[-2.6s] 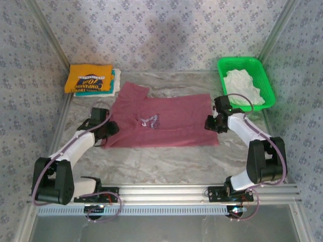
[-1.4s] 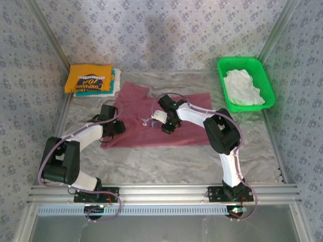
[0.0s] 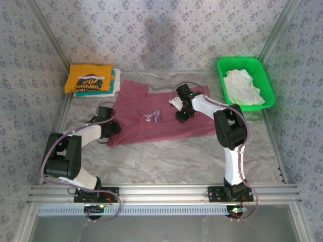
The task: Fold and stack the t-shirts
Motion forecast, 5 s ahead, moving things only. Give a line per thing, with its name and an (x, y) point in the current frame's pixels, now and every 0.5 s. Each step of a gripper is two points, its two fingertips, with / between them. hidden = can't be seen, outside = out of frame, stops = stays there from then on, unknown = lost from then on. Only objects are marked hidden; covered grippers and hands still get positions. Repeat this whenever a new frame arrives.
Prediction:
maroon t-shirt: (160, 114) (160, 114) (160, 114) (160, 118) (161, 126) (162, 134) stops
robot's left gripper: (111, 131)/(117, 129) (110, 131)/(116, 128) (114, 114)/(120, 111) (121, 116)/(126, 114) (119, 132)/(125, 130) (115, 97)/(123, 94) (121, 89)/(129, 87) (124, 93)/(132, 92) (128, 93)/(128, 93) (130, 90)/(130, 90) (128, 95)/(128, 95)
robot's right gripper: (181, 119)/(185, 115) (189, 113)/(195, 110) (197, 108)/(204, 108) (196, 110)/(202, 111) (203, 129)/(210, 131) (200, 106)/(209, 108) (198, 105)/(207, 107) (199, 104)/(208, 105) (201, 103)/(210, 105) (207, 103)/(216, 105) (207, 105)/(215, 107)

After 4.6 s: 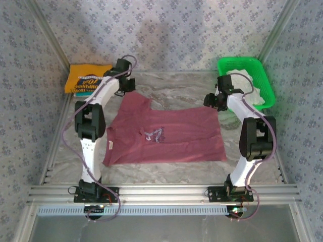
maroon t-shirt: (163, 134) (163, 134) (163, 134) (163, 134) (163, 135) (163, 135) (162, 129) (161, 121) (161, 115) (162, 116) (163, 118)
robot's left gripper: (129, 89)/(129, 89) (129, 98)/(129, 98) (128, 97)/(128, 97) (123, 99)/(123, 99) (122, 98)/(122, 98) (122, 97)/(122, 97) (122, 95)/(122, 95) (123, 81)/(123, 81) (125, 65)/(125, 65) (117, 82)/(117, 82) (113, 91)/(113, 91)
robot's right gripper: (207, 103)/(216, 106) (207, 104)/(215, 107) (208, 106)/(215, 108) (212, 107)/(212, 107) (211, 105)/(218, 106) (210, 104)/(216, 105) (213, 105)/(213, 105) (213, 98)/(213, 98) (214, 89)/(214, 89) (214, 91)/(214, 91) (215, 95)/(215, 95)

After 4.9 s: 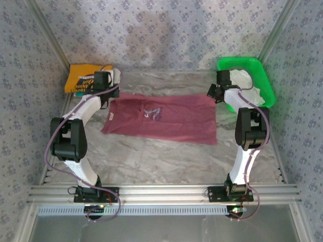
robot's left gripper: (114, 88)/(114, 88) (111, 94)/(111, 94) (108, 112)/(112, 111) (118, 101)/(125, 101) (129, 103)/(135, 103) (132, 106)/(133, 106) (131, 107)/(131, 107) (130, 110)/(135, 109) (122, 100)/(130, 98) (129, 104)/(131, 103) (133, 102)/(133, 102)
robot's right gripper: (215, 94)/(215, 94) (214, 97)/(214, 97) (213, 112)/(216, 114) (203, 108)/(209, 110) (200, 104)/(206, 106) (200, 104)/(207, 106) (201, 104)/(207, 105) (199, 105)/(206, 106) (186, 107)/(194, 106) (184, 108)/(192, 106) (186, 105)/(194, 104)

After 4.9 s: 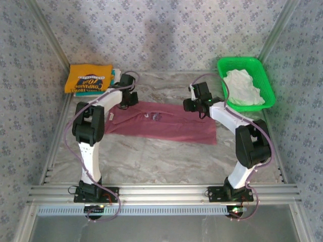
maroon t-shirt: (163, 122) (163, 122) (163, 122) (163, 122) (163, 122) (162, 123) (161, 123) (161, 123) (161, 124) (158, 127) (158, 127)
robot's left gripper: (132, 103)/(132, 103) (129, 103)/(134, 102) (133, 108)/(133, 108) (132, 109)/(132, 109) (136, 116)/(136, 116) (137, 123)/(137, 123) (138, 125)/(141, 124) (126, 110)/(127, 110) (124, 124)/(125, 124) (119, 131)/(120, 131) (119, 131)/(120, 131)
robot's right gripper: (186, 105)/(194, 104) (187, 105)/(195, 104) (187, 104)/(195, 104) (187, 104)/(195, 103) (187, 104)/(196, 103) (188, 104)/(196, 103) (188, 104)/(196, 104) (191, 108)/(198, 109) (199, 117)/(206, 119) (204, 122)/(210, 124) (160, 106)/(166, 102)

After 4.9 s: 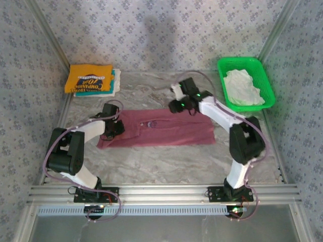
robot's left gripper: (119, 131)/(120, 131) (119, 131)/(120, 131) (119, 131)/(120, 131) (119, 131)/(120, 131) (117, 130)/(121, 129) (135, 132)/(141, 132) (136, 133)/(136, 133) (133, 132)/(133, 132) (134, 135)/(134, 135) (131, 141)/(137, 141) (118, 126)/(125, 124)
robot's right gripper: (172, 108)/(178, 105) (154, 121)/(158, 115) (156, 122)/(157, 120) (157, 122)/(158, 121) (156, 123)/(158, 118) (155, 124)/(158, 119) (157, 119)/(157, 119) (157, 119)/(157, 119) (157, 118)/(158, 117) (162, 120)/(165, 116) (175, 112)/(177, 111)

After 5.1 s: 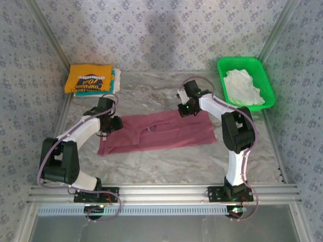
maroon t-shirt: (157, 131) (159, 128) (164, 130) (170, 133) (170, 133) (174, 125) (173, 122) (173, 122) (169, 122) (156, 123) (156, 124)
robot's left gripper: (115, 128)/(120, 126) (117, 126)/(120, 124) (130, 98)/(133, 97) (125, 105)/(128, 104) (127, 114)/(128, 113) (139, 94)/(141, 94) (139, 92)/(140, 92) (147, 105)/(147, 105) (147, 102)/(147, 102) (147, 95)/(147, 95) (144, 98)/(144, 97)
robot's right gripper: (181, 113)/(182, 113) (196, 122)/(197, 121) (201, 142)/(203, 142) (193, 126)/(197, 127) (178, 111)/(181, 111) (193, 123)/(196, 123) (190, 122)/(190, 122) (189, 124)/(189, 124) (186, 127)/(186, 127) (168, 134)/(169, 135) (173, 118)/(176, 118)

